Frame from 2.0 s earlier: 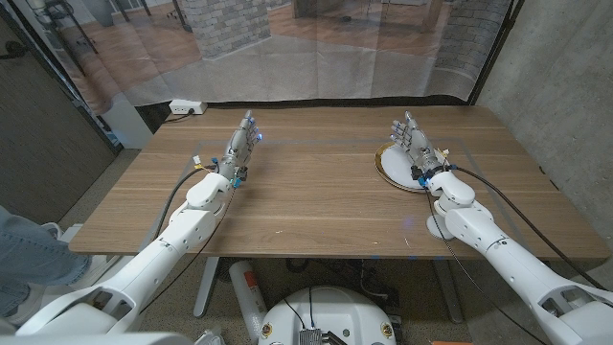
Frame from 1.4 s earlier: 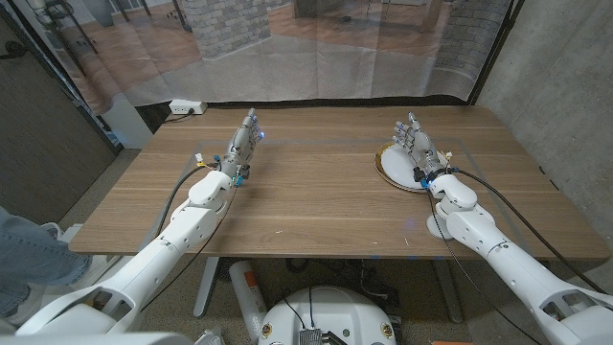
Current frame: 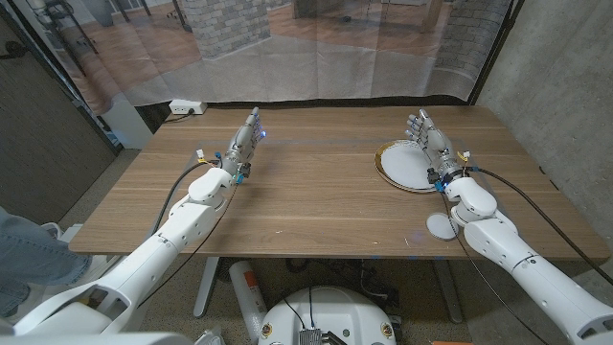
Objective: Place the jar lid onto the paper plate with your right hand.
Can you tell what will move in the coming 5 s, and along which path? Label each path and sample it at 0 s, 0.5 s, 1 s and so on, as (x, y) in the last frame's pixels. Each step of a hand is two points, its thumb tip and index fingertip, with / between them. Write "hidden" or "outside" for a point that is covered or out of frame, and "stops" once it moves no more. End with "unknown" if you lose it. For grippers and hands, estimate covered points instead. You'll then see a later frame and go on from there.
right robot hand: (421, 110)/(410, 117) (423, 109)/(413, 116) (427, 110)/(417, 116) (433, 112)/(421, 116) (436, 113)/(425, 116) (441, 116)/(430, 118) (445, 120)/(436, 122) (448, 123)/(439, 124) (449, 126)/(442, 126) (450, 129)/(444, 128) (451, 132)/(446, 130)

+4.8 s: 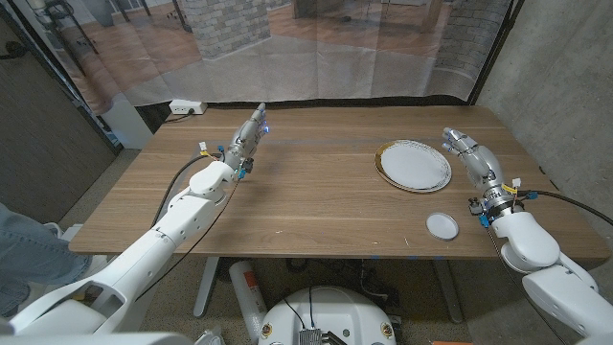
left robot hand: (263, 103)/(263, 112) (265, 103)/(265, 112) (266, 103)/(266, 112) (267, 103)/(268, 111) (269, 103)/(270, 110) (270, 103)/(271, 111) (272, 103)/(272, 111) stops
right robot hand: (450, 131)/(445, 129) (451, 134)/(447, 131) (452, 138)/(448, 135) (453, 142)/(451, 139) (456, 148)/(454, 145) (459, 153)/(457, 149) (456, 159)/(456, 153) (448, 165)/(452, 155) (443, 171)/(449, 158) (438, 176)/(447, 161) (434, 182)/(446, 163)

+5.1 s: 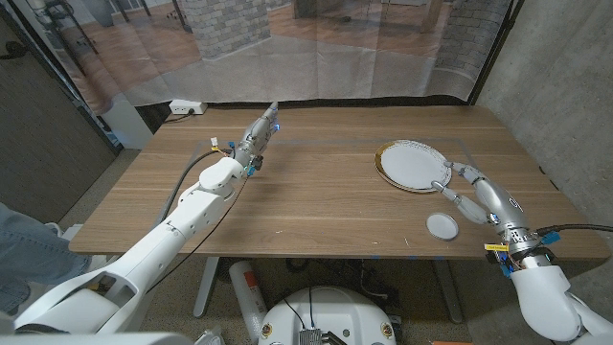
right robot hand: (433, 183)/(445, 164) (428, 192)/(441, 169) (424, 201)/(437, 172) (422, 208)/(435, 175) (422, 213)/(434, 178) (423, 219)/(435, 183) (423, 224)/(436, 187) (424, 227)/(436, 190) (424, 230)/(437, 191) (424, 233)/(437, 195) (424, 236)/(437, 198)

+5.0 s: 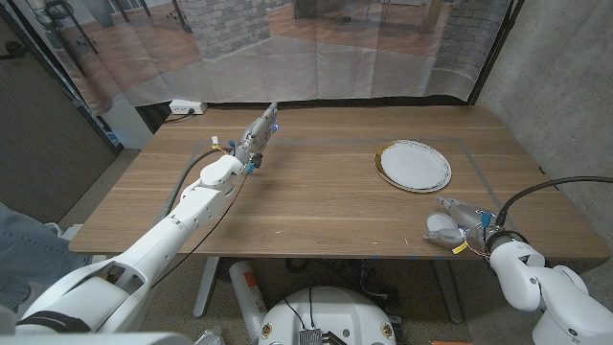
small white jar lid: (442, 226) (442, 226) (442, 226) (442, 226) (444, 225) (446, 224) (447, 224) (448, 222) (449, 218) (450, 213) (450, 206)
right robot hand: (424, 236)/(437, 198) (424, 238)/(437, 202) (425, 238)/(437, 206) (427, 236)/(438, 207) (430, 233)/(440, 208) (432, 231)/(443, 207) (433, 233)/(443, 209) (434, 232)/(444, 207) (436, 226)/(446, 201) (437, 221)/(447, 196) (438, 214)/(445, 189)

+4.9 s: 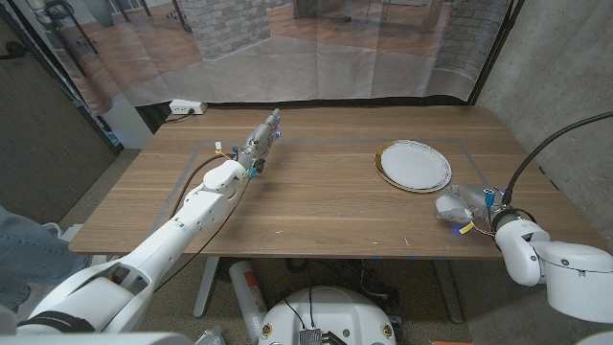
small white jar lid: (450, 207) (448, 200) (446, 194) (446, 187) (445, 181) (441, 177) (436, 172) (428, 169) (421, 168) stops
right robot hand: (438, 216)/(446, 191) (437, 209)/(441, 184) (435, 202)/(440, 177) (434, 196)/(439, 172) (434, 190)/(439, 166) (429, 185)/(434, 161) (425, 181)/(430, 157) (422, 176)/(425, 154) (419, 171)/(421, 151) (415, 166)/(418, 147) (413, 161)/(417, 142)

